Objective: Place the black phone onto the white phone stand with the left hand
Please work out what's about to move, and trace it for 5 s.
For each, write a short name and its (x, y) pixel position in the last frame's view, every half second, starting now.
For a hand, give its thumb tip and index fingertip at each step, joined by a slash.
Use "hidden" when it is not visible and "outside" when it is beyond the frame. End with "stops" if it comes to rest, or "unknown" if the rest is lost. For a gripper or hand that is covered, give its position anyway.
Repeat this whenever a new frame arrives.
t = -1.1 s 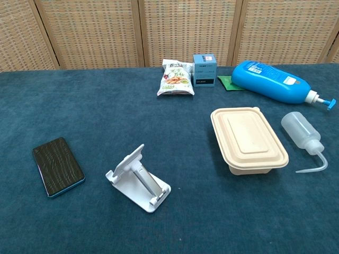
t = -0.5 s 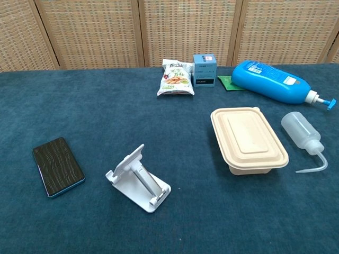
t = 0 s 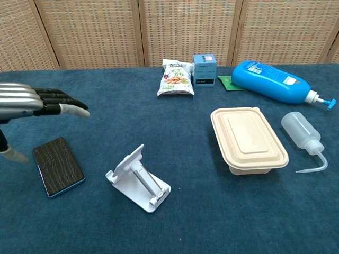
black phone with blue back: (57, 166) (57, 166) (57, 166) (57, 166) (57, 166) (57, 164) (59, 160) (61, 144) (83, 125) (105, 125) (106, 138)
left robot hand: (28, 160)/(89, 115) (43, 180)/(102, 144) (42, 192)/(100, 160) (41, 194)/(94, 166) (44, 196)/(92, 168) (46, 194)/(84, 168) (51, 190)/(88, 163) (53, 172)/(91, 143) (74, 151)/(110, 119) (100, 149)/(134, 109) (101, 156)/(133, 113)

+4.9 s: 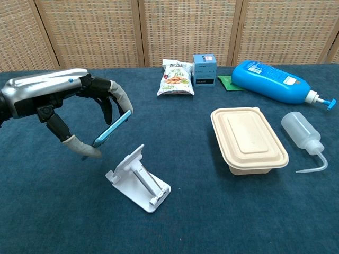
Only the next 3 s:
black phone with blue back: (104, 137) (112, 143) (120, 144) (117, 147) (118, 148) (120, 149) (124, 150)
left robot hand: (100, 155)/(131, 113) (106, 159)/(138, 116) (114, 158)/(144, 116) (111, 160)/(141, 119) (110, 160)/(141, 119) (111, 162)/(143, 120) (106, 155)/(142, 92)

